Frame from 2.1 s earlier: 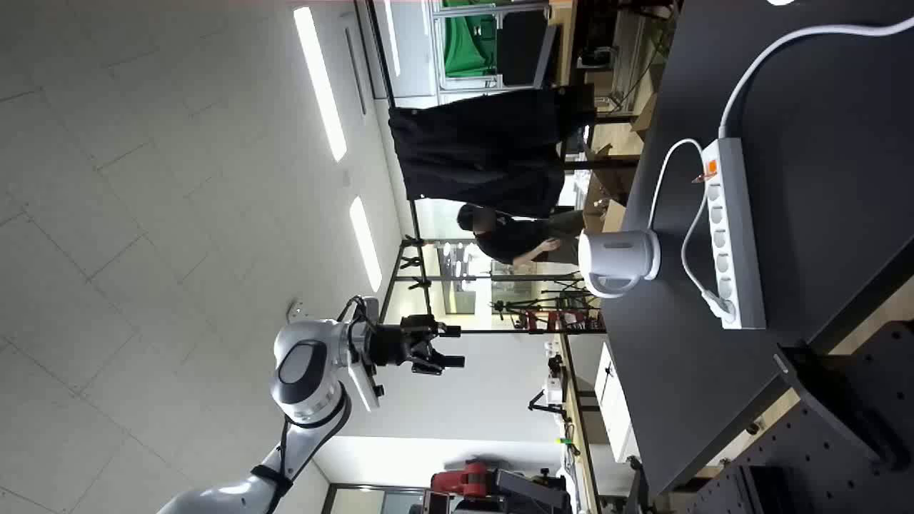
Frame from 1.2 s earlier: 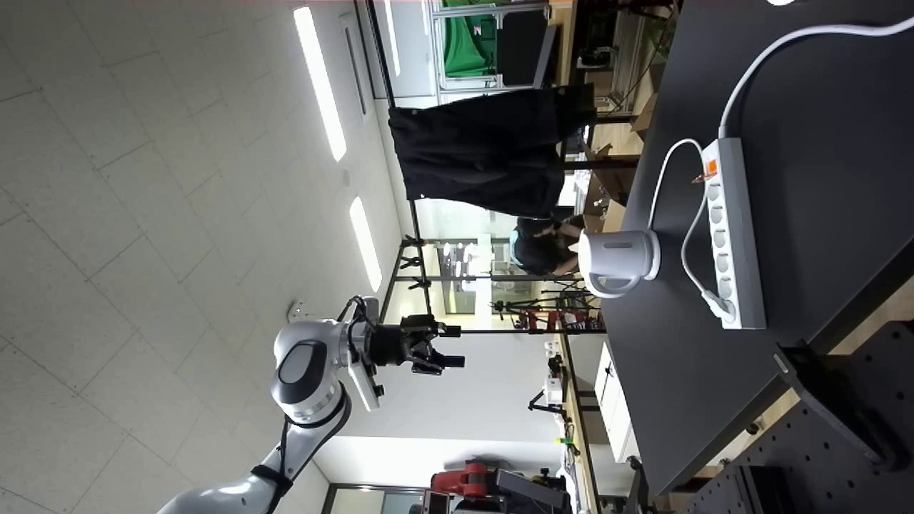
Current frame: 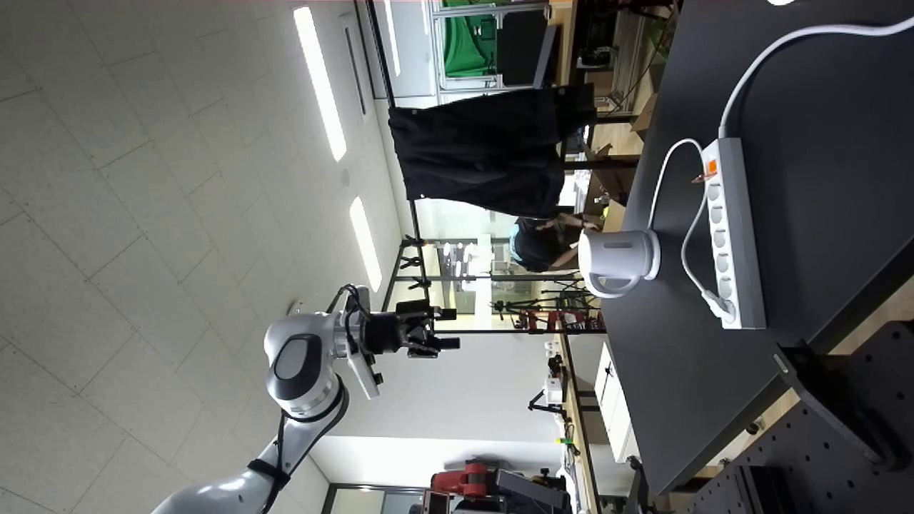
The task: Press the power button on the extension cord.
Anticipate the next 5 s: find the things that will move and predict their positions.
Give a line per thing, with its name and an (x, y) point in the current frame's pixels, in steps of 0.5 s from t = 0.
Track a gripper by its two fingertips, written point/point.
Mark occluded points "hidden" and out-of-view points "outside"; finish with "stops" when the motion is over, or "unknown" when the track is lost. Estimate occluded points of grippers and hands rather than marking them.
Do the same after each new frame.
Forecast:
gripper: (456, 315)/(460, 342) (462, 271)/(463, 296) (478, 236)/(475, 260) (482, 231)/(478, 254) (482, 231)/(478, 254) (472, 196)/(466, 216) (489, 166)/(484, 174) (522, 152)/(522, 152) (517, 152)/(517, 153) (557, 151)/(557, 151) (634, 162)/(634, 163)

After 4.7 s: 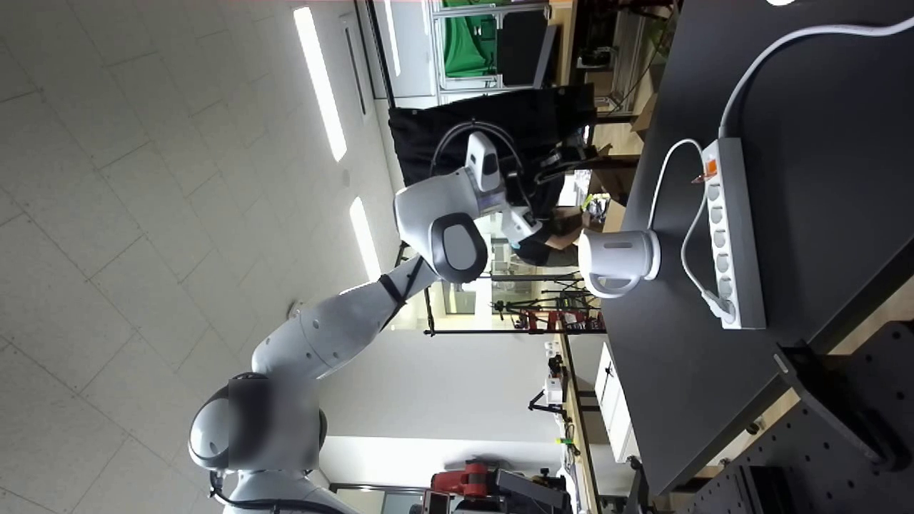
gripper: (596, 150)/(596, 150) (650, 172)/(650, 172) (654, 171)/(654, 172) (657, 171)/(657, 171) (666, 160)/(665, 160) (668, 160)/(668, 160) (678, 163)/(678, 163) (693, 166)/(693, 166) (701, 167)/(701, 167) (709, 164)/(708, 164) (713, 162)/(713, 162)

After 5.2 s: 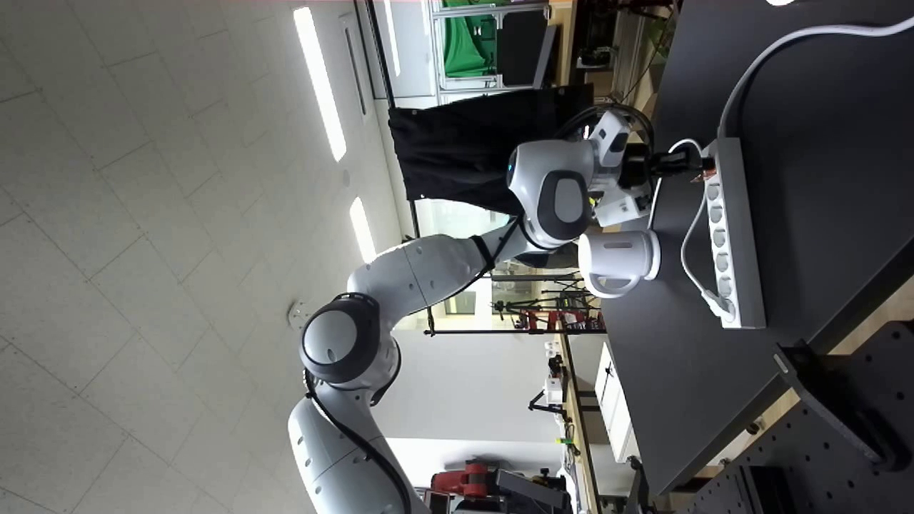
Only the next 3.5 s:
gripper: (713, 161)/(713, 162) (713, 161)/(713, 161) (710, 160)/(710, 160) (710, 157)/(710, 157) (712, 153)/(712, 153) (713, 153)/(713, 154) (710, 156)/(710, 156) (685, 124)/(685, 124)

